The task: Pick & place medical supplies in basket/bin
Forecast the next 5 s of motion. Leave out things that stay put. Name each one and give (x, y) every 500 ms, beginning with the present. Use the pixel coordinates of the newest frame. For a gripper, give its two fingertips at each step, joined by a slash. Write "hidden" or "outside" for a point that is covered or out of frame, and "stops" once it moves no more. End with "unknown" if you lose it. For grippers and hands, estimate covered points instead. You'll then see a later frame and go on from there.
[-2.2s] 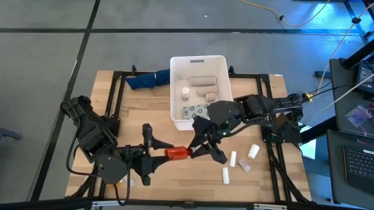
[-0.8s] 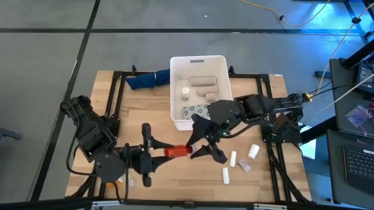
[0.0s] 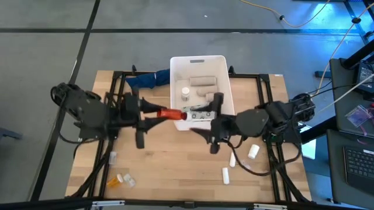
red bottle with white cap: (174, 115) (167, 104) (167, 107) (169, 110) (171, 112) (172, 108) (175, 99) (178, 90) (182, 79) (189, 78) (195, 85)
robot's left gripper: (167, 109)/(168, 117) (160, 97)/(159, 104) (160, 99)/(158, 105) (163, 105)/(161, 111) (164, 103)/(162, 109) (164, 102)/(162, 109) (162, 97)/(161, 107) (150, 83)/(152, 93) (146, 78)/(151, 88) (143, 66)/(148, 75) (141, 57)/(147, 66)
robot's right gripper: (189, 128)/(191, 110) (181, 119)/(186, 104) (178, 122)/(183, 109) (178, 119)/(182, 108) (179, 117)/(182, 109) (179, 117)/(182, 109) (180, 114)/(182, 108) (183, 100)/(186, 94) (187, 79)/(189, 73) (192, 79)/(193, 75) (198, 87)/(198, 82)

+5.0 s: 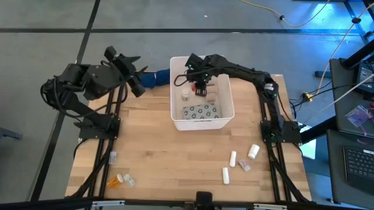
robot's left gripper: (141, 57)/(147, 66) (141, 55)/(147, 63) (143, 55)/(149, 64) (144, 56)/(150, 65) (155, 84)/(157, 92) (161, 124)/(163, 131) (140, 147)/(143, 153) (130, 164)/(135, 166) (129, 163)/(135, 166) (122, 160)/(133, 164) (117, 160)/(128, 162)
robot's right gripper: (198, 87)/(198, 82) (197, 92)/(197, 88) (197, 95)/(197, 87) (192, 85)/(193, 75) (187, 95)/(189, 84) (188, 143)/(187, 131) (185, 163)/(185, 151) (179, 162)/(180, 149) stops

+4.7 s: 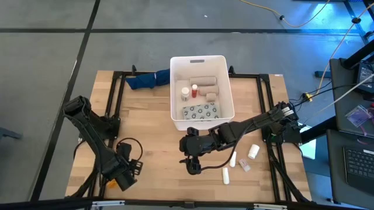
robot's left gripper: (120, 161)/(130, 164) (113, 157)/(123, 160) (111, 155)/(122, 157) (110, 155)/(120, 157) (113, 155)/(120, 157) (115, 155)/(120, 157) (124, 154)/(128, 157) (148, 154)/(151, 157) (160, 157)/(158, 163) (169, 160)/(166, 164) (172, 158)/(168, 162)
robot's right gripper: (180, 162)/(180, 149) (180, 161)/(180, 148) (179, 155)/(179, 143) (178, 154)/(179, 141) (178, 154)/(179, 141) (178, 154)/(179, 141) (179, 154)/(179, 141) (181, 159)/(177, 146) (169, 165)/(162, 151) (172, 169)/(163, 155) (172, 167)/(164, 154)

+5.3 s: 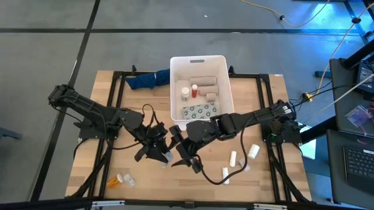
small clear vial: (167, 160) (167, 160) (170, 163) (179, 132) (191, 101) hidden hidden hidden hidden hidden hidden
robot's left gripper: (172, 157)/(168, 161) (173, 156)/(169, 160) (173, 149)/(168, 155) (166, 120)/(163, 126) (164, 103)/(164, 110) (162, 97)/(163, 104) stops
robot's right gripper: (171, 166)/(165, 155) (170, 164)/(166, 158) (173, 165)/(169, 159) (179, 136)/(178, 130) (191, 93)/(192, 87) (194, 97)/(195, 92) (197, 98)/(199, 94) (200, 95)/(202, 91) (201, 97)/(203, 92) (199, 101)/(203, 93) (198, 97)/(203, 89)

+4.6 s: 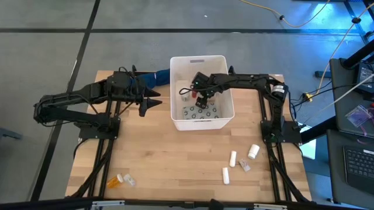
robot's left gripper: (161, 95)/(162, 102) (161, 95)/(162, 102) (161, 95)/(162, 102) (165, 111)/(165, 118) (169, 132)/(170, 139) (160, 156)/(161, 163) (143, 178)/(143, 182) (149, 182)/(148, 188) (155, 179)/(152, 188) (144, 174)/(138, 182) (136, 179)/(130, 186)
robot's right gripper: (200, 101)/(204, 93) (197, 95)/(202, 87) (184, 97)/(188, 87) (186, 129)/(187, 116) (198, 154)/(199, 140) (197, 171)/(198, 156) (192, 170)/(193, 156) (190, 165)/(192, 152) (189, 161)/(191, 148) (187, 156)/(190, 143) (186, 152)/(189, 140)

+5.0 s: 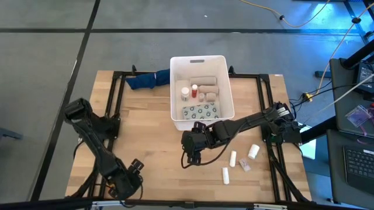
clear vial with pink label: hidden hidden hidden hidden (151, 140) (152, 148) (155, 145) (161, 138) (164, 134) (166, 132) (167, 131)
robot's left gripper: (136, 179)/(130, 186) (134, 177)/(129, 184) (133, 178)/(130, 183) (148, 158)/(147, 164) (152, 127)/(154, 135) (146, 147)/(146, 158) (159, 143)/(159, 153) (164, 135)/(164, 145) (167, 129)/(167, 138) (169, 126)/(169, 136) (171, 121)/(171, 135)
robot's right gripper: (186, 152)/(189, 140) (186, 152)/(189, 140) (186, 152)/(189, 140) (183, 155)/(185, 143) (173, 152)/(172, 139) (176, 149)/(164, 138) (172, 138)/(161, 128) (174, 139)/(162, 129) (177, 138)/(164, 129) (174, 135)/(166, 129) (174, 135)/(167, 130)

